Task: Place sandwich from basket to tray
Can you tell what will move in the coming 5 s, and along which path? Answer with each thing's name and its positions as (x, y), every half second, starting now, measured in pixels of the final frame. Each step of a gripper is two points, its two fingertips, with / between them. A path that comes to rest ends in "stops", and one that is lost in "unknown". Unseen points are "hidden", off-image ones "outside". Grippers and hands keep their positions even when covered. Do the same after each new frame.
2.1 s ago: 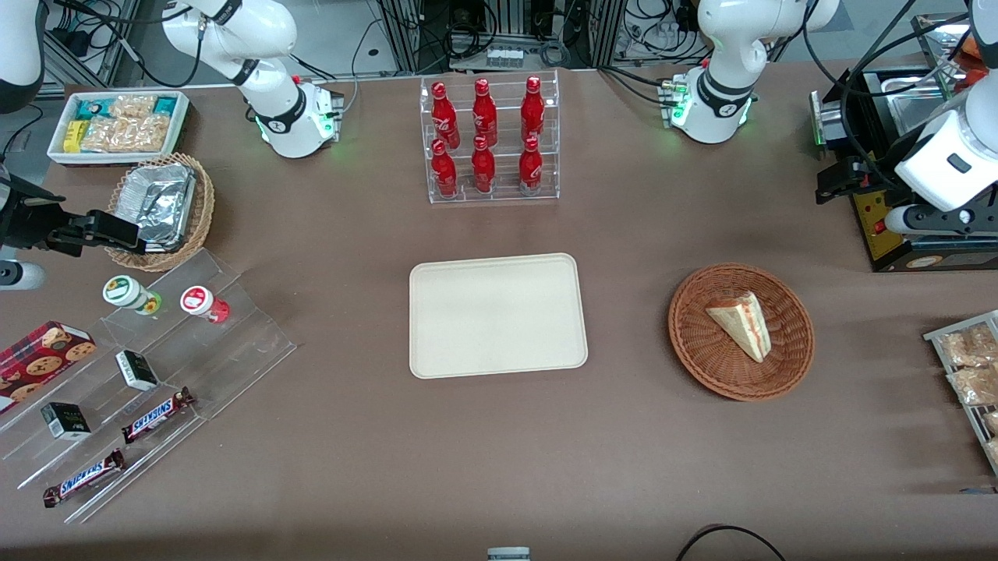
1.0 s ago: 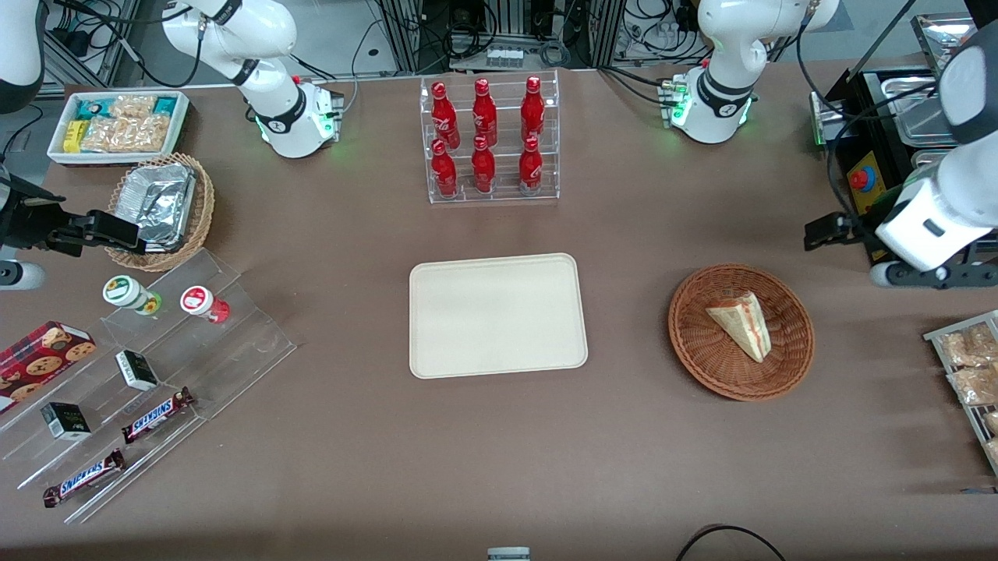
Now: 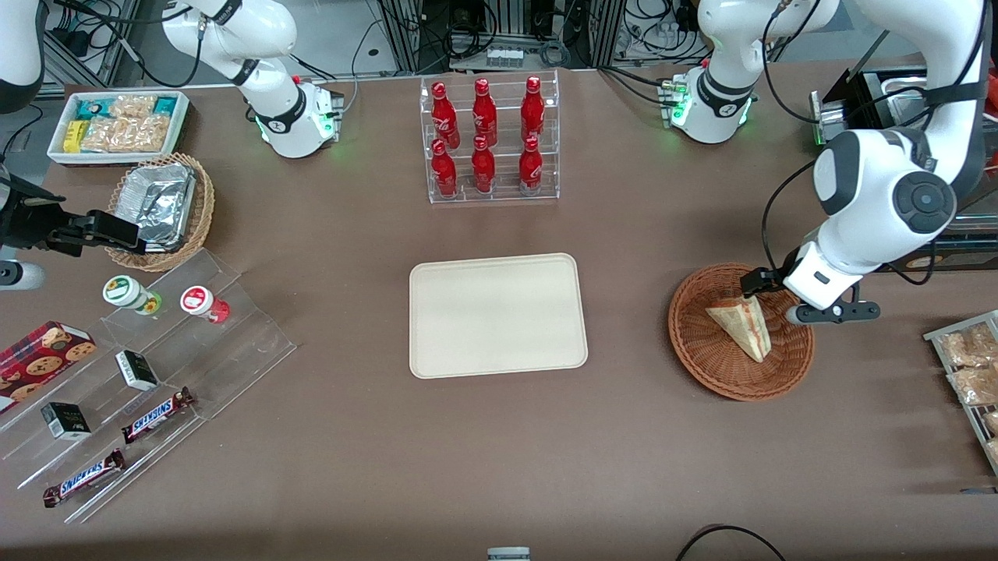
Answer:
triangular sandwich: (744, 324) (744, 324) (744, 324) (744, 324) (744, 324) (745, 323) (748, 317) (731, 319) (675, 315) (609, 318) (564, 318)
gripper: (748, 294)/(795, 291) (744, 312)/(781, 292) (741, 318)/(774, 294) (734, 325)/(766, 300) (728, 327)/(758, 304) (732, 321)/(746, 310) (743, 309)/(752, 302) (732, 308)/(738, 305) (679, 301)/(686, 298) (606, 298)/(614, 297) (543, 298)/(550, 298)

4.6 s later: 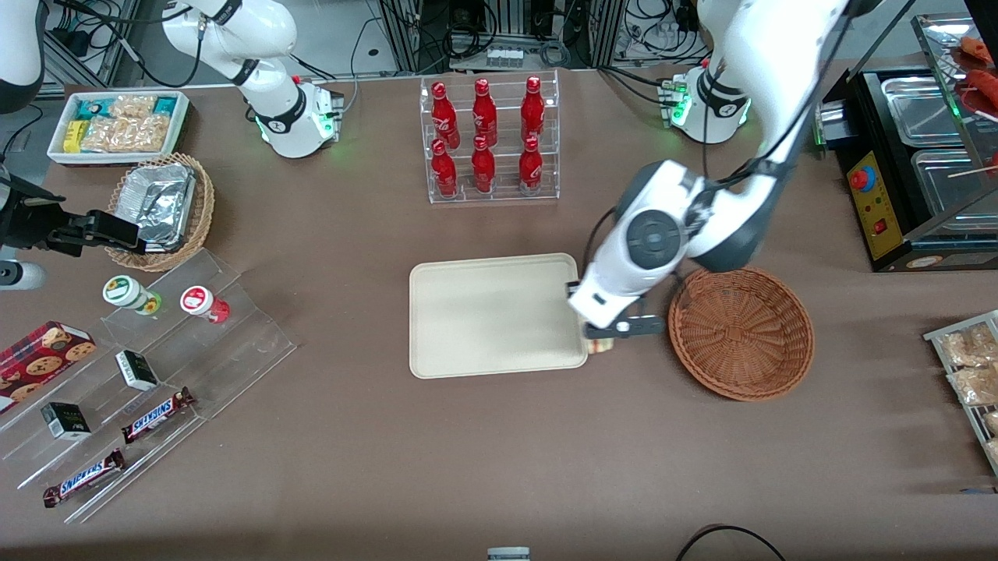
triangular sandwich: (596, 319) (556, 317) (517, 315) (510, 318) stops
gripper: (592, 298)/(599, 298) (536, 297)/(543, 297) (513, 297)/(520, 297) (509, 304)/(516, 303) (500, 297)/(507, 297) (501, 298)/(508, 298) (487, 299)/(522, 297) (480, 301)/(523, 298) (484, 293)/(533, 289) (525, 303)/(577, 295) (609, 307)/(663, 304)

